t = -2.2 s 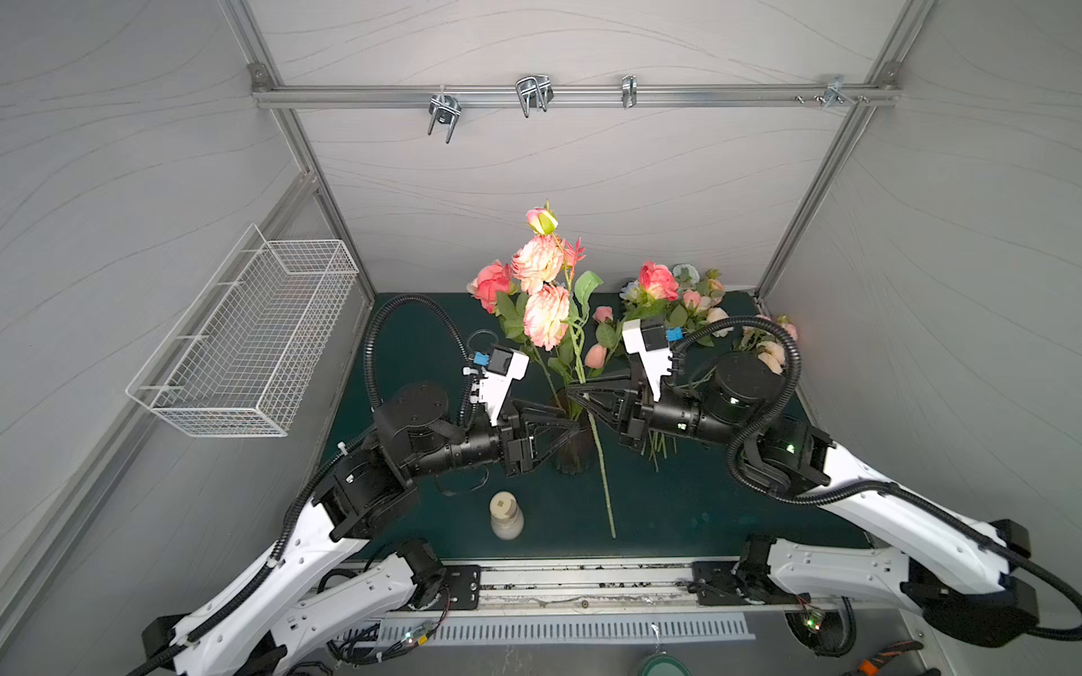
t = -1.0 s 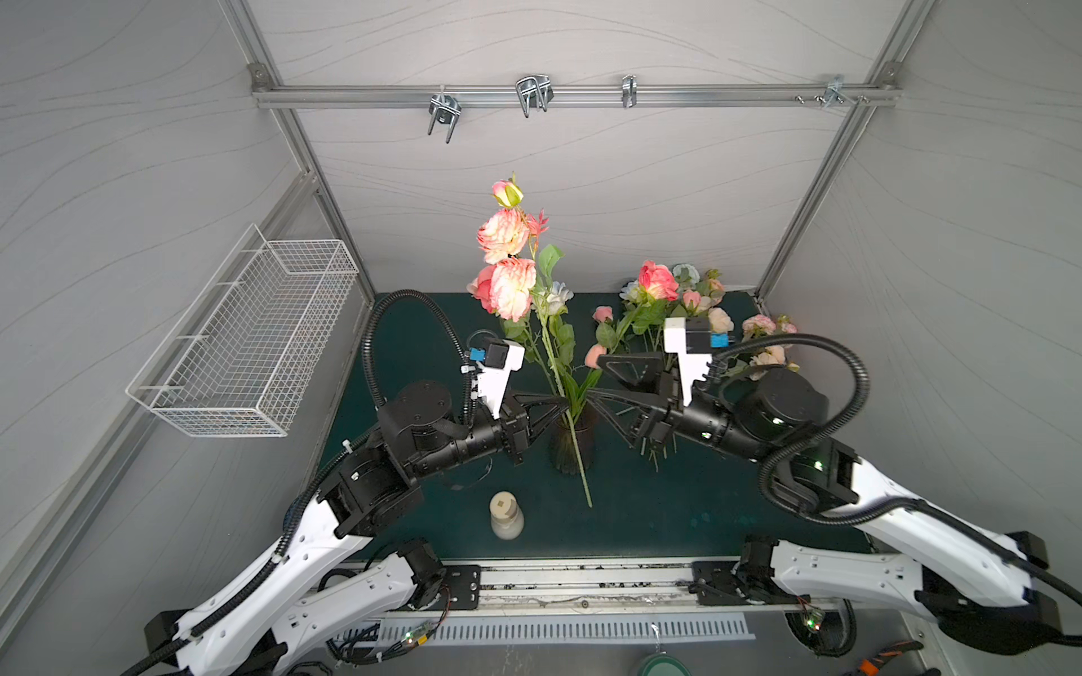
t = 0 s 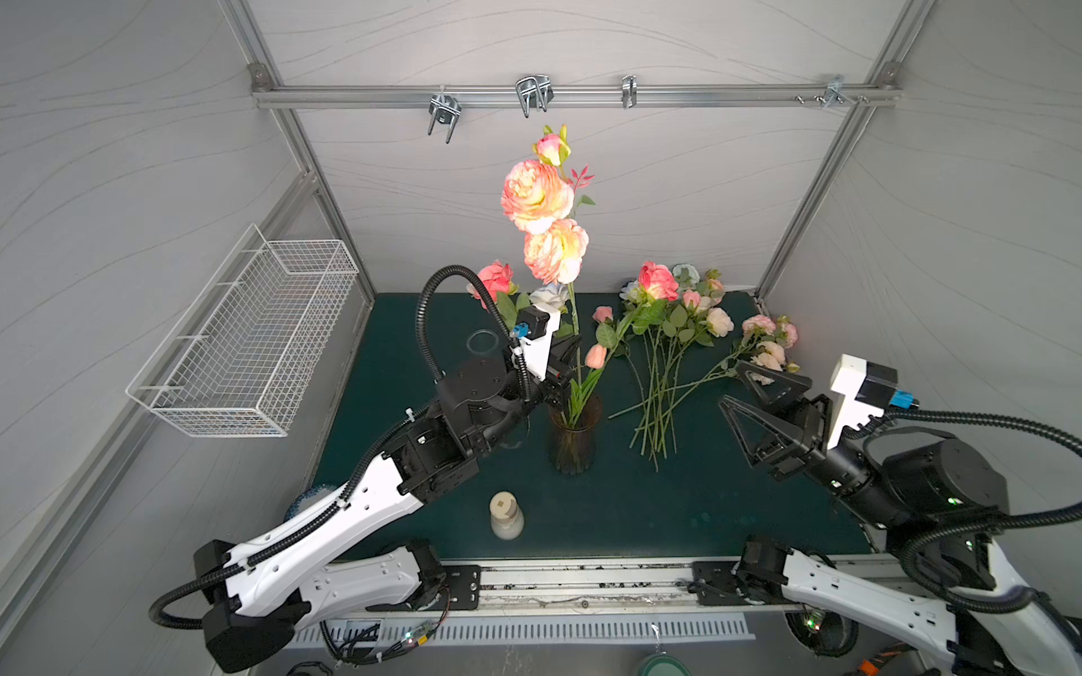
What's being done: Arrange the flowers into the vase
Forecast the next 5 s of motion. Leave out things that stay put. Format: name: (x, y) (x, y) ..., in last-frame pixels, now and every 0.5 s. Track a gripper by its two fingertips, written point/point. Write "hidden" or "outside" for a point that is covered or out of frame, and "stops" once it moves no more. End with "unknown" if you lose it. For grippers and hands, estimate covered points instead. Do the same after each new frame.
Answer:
peach-pink peony stem: (551, 240) (569, 269) (550, 324) (537, 341) stops
cream peony stem: (744, 368) (744, 368) (744, 368) (744, 368) (744, 368) (744, 367) (744, 366) (735, 343) (742, 284) (832, 210) (700, 192)
long light-pink peony stem: (741, 352) (741, 352) (741, 352) (741, 352) (741, 352) (738, 350) (737, 350) (727, 342) stops
left gripper: (578, 341)/(573, 338) (582, 364)/(576, 361) (579, 398)/(569, 392) (562, 394)/(523, 381) (523, 411)/(482, 396) (513, 420)/(472, 405) (510, 421)/(469, 407) (508, 421)/(468, 407) (503, 422)/(464, 407) (497, 420)/(456, 405) (489, 420)/(448, 405)
right gripper: (720, 399)/(739, 363) (714, 400)/(734, 366) (692, 398)/(719, 369) (672, 399)/(680, 379) (683, 400)/(695, 385) (682, 388)/(696, 376) (683, 382)/(694, 374) (692, 374)/(698, 369) (704, 358)/(711, 355) (734, 328)/(739, 323) (636, 329)/(640, 324)

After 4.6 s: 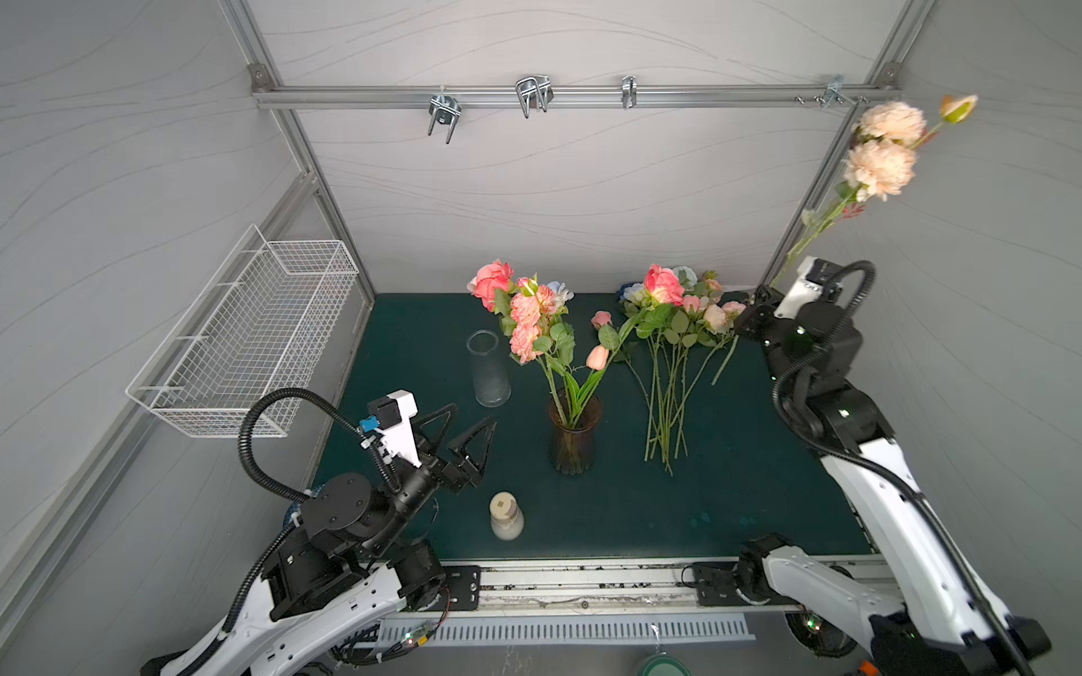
cream peony stem: (854, 194) (661, 191) (604, 235) (571, 294) (550, 334) (544, 345) stops
long light-pink peony stem: (720, 340) (720, 340) (720, 340) (720, 340) (720, 340) (720, 340) (720, 340) (720, 340) (724, 341) (768, 311) (817, 245)
right gripper: (741, 321)/(746, 316) (610, 331)/(614, 326) (568, 350)/(571, 345) (561, 392)/(566, 387) (588, 415)/(606, 396) (641, 418)/(653, 399) (686, 397)/(698, 382) (695, 377)/(708, 367) (700, 373)/(707, 367) (722, 368)/(727, 363) (744, 358)/(749, 353)

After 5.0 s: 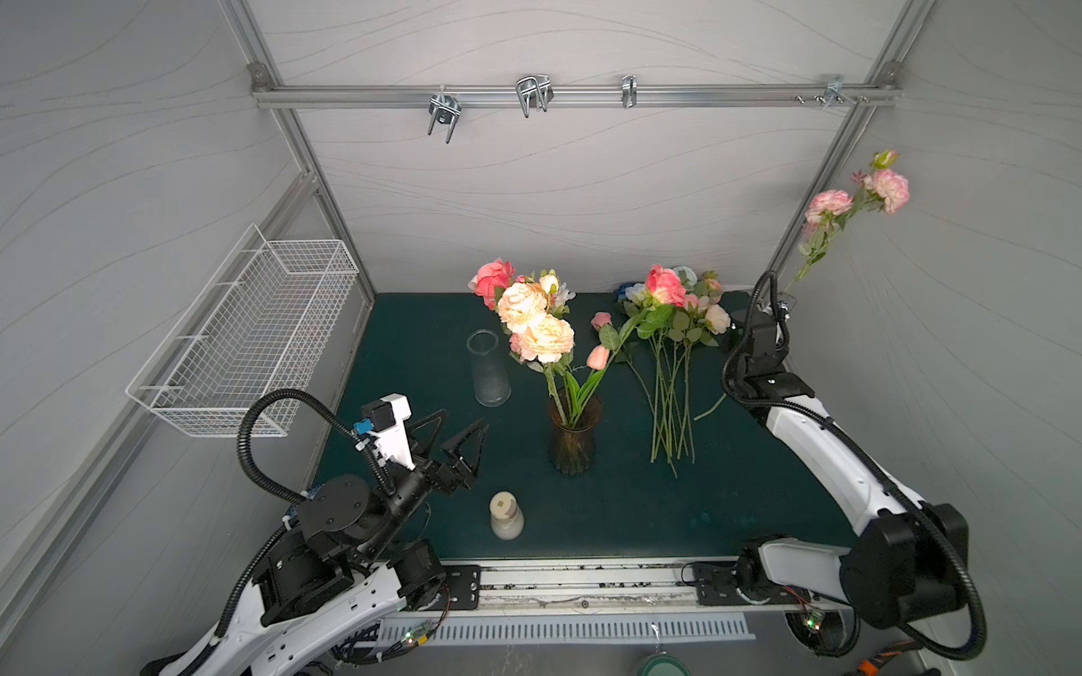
cream peony stem: (544, 345) (544, 345) (544, 345) (544, 345) (544, 345) (543, 346) (540, 358) (542, 380) (517, 443) stops
long light-pink peony stem: (817, 245) (847, 204) (817, 171) (607, 169) (583, 193) (571, 245) (591, 316) (573, 291) stops
right gripper: (744, 358)/(749, 353) (732, 350)/(737, 345) (724, 318)/(730, 314) (595, 336)/(600, 331) (578, 338)/(583, 333) (572, 369)/(577, 364) (579, 408)/(596, 387) (614, 411)/(638, 392) (662, 406)/(670, 389) (655, 368)/(670, 356) (657, 369)/(672, 360)

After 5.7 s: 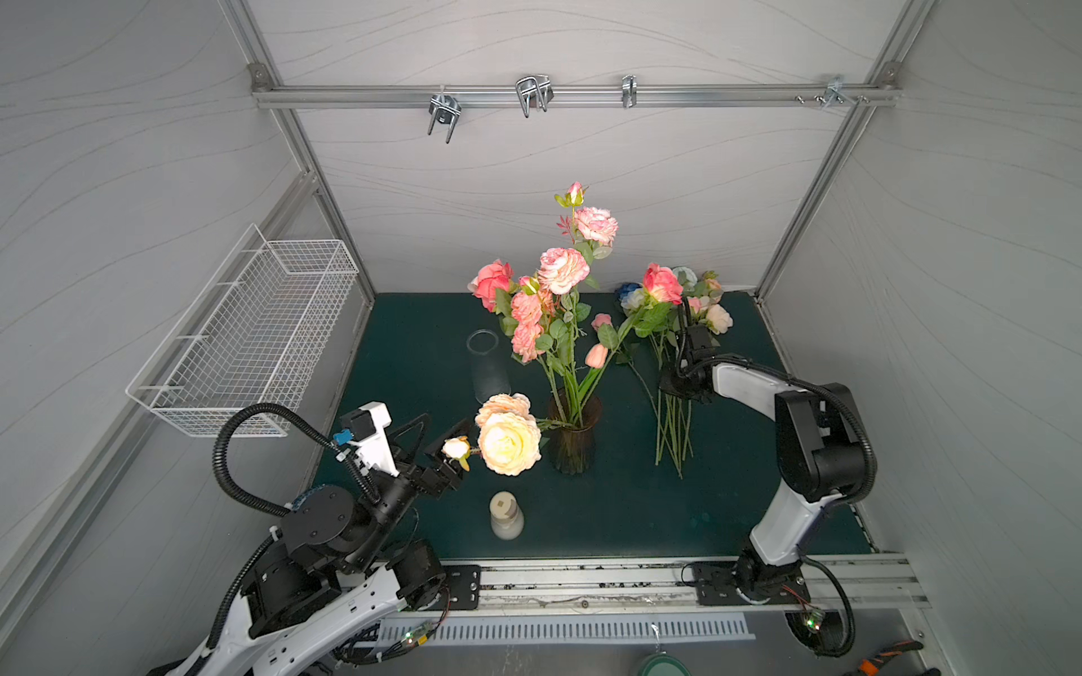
pale blue-white rose: (671, 341) (673, 337) (683, 316) (665, 280) (648, 245) (616, 225) (581, 246) (585, 247) (591, 240) (590, 247) (604, 286)
left gripper: (472, 422)/(429, 412) (471, 422)/(429, 412) (470, 421)/(428, 411) (499, 405)/(459, 384) (528, 389)/(491, 356) (573, 366)/(535, 323) (615, 327)/(588, 302) (614, 304)/(603, 297) (607, 288)/(599, 283) (598, 289)/(591, 284) (600, 311)/(585, 298)
right gripper: (661, 385)/(676, 377) (664, 382)/(673, 376) (673, 367)/(680, 362) (664, 366)/(669, 360) (655, 364)/(659, 359) (640, 371)/(644, 366) (623, 398)/(628, 391) (628, 413)/(635, 395) (657, 413)/(668, 382) (689, 410)/(702, 378) (689, 413)/(704, 381)

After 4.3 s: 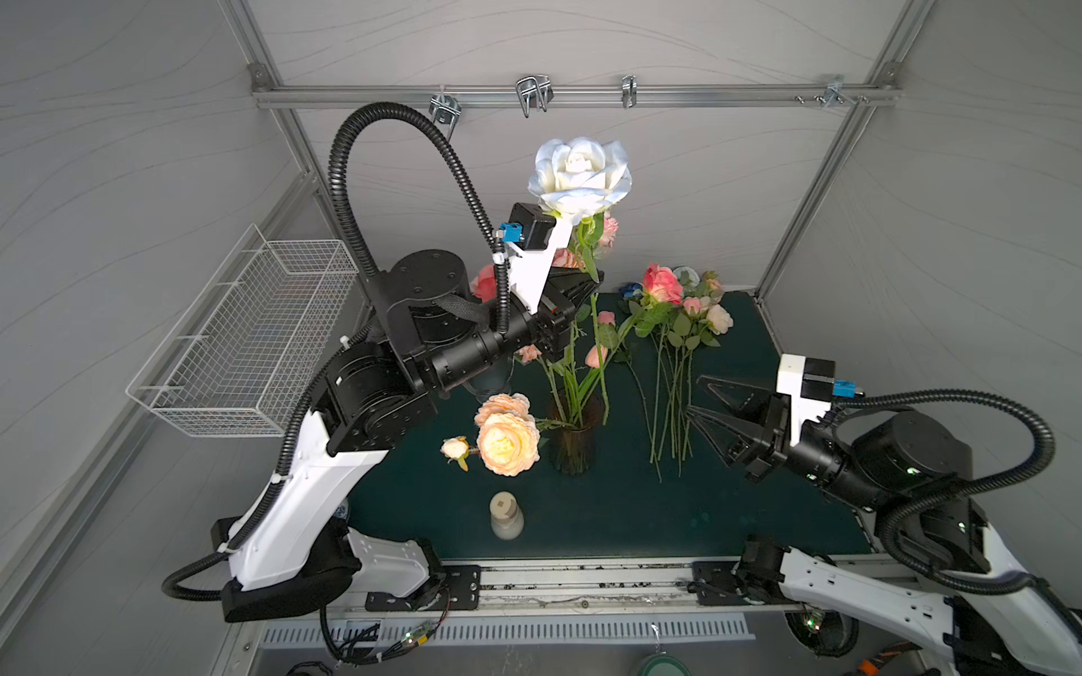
peach-pink peony stem: (536, 341) (536, 341) (536, 341) (536, 341) (536, 341) (536, 341) (534, 343) (526, 349) (527, 322) (530, 288) (533, 253)
cream peony stem: (516, 436) (516, 436) (511, 434) (511, 434) (511, 434) (511, 434) (510, 436) (509, 444) (512, 408) (515, 359) (519, 311)
long light-pink peony stem: (571, 292) (571, 292) (571, 292) (571, 292) (571, 292) (571, 292) (565, 291) (548, 294) (547, 269) (550, 238) (553, 206)
pale blue-white rose: (587, 237) (595, 262) (617, 321) (615, 323) (615, 323) (612, 323) (606, 321) (596, 311) (597, 288) (602, 260) (607, 233)
brown glass vase: (573, 436) (573, 436) (573, 436) (573, 436) (573, 436) (573, 436) (573, 436) (570, 435) (568, 408) (567, 375) (565, 341)
left gripper: (598, 282)/(592, 277) (597, 299)/(590, 294) (605, 328)/(578, 304) (561, 313)/(509, 286) (451, 375)/(410, 365) (451, 409)/(417, 413) (464, 419)/(430, 426) stops
right gripper: (688, 409)/(700, 377) (690, 412)/(705, 380) (688, 414)/(702, 382) (629, 433)/(651, 404) (611, 422)/(621, 404) (590, 411)/(597, 398) (586, 407)/(591, 400) (585, 404)/(590, 398) (583, 377)/(588, 370) (581, 343)/(586, 336) (578, 309)/(583, 303)

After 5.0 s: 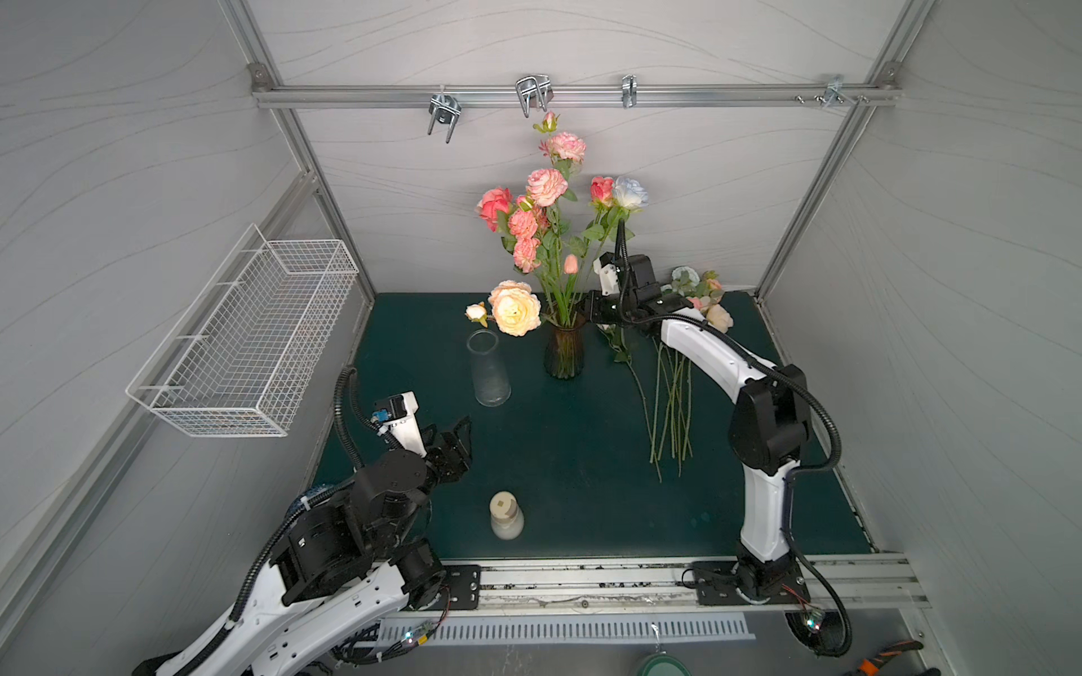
pale blue-white rose: (607, 233) (586, 235) stops
clear glass vase: (489, 368) (489, 368) (489, 368) (489, 368) (489, 368) (489, 368) (492, 372) (502, 385) (487, 436) (516, 438) (566, 446)
left gripper: (468, 419)/(435, 428) (470, 418)/(436, 426) (472, 415)/(437, 424) (470, 404)/(439, 405) (465, 367)/(448, 351) (480, 342)/(464, 330) (481, 352)/(470, 343) (489, 371)/(480, 364) (480, 412)/(472, 406) (511, 419)/(504, 416) (565, 426)/(558, 421)
right gripper: (578, 309)/(583, 303) (573, 305)/(582, 295) (595, 307)/(604, 295) (624, 324)/(634, 309) (640, 347)/(652, 332) (649, 350)/(660, 335) (653, 352)/(665, 335) (656, 352)/(667, 335) (658, 352)/(670, 335) (661, 350)/(673, 335) (668, 352)/(680, 335)

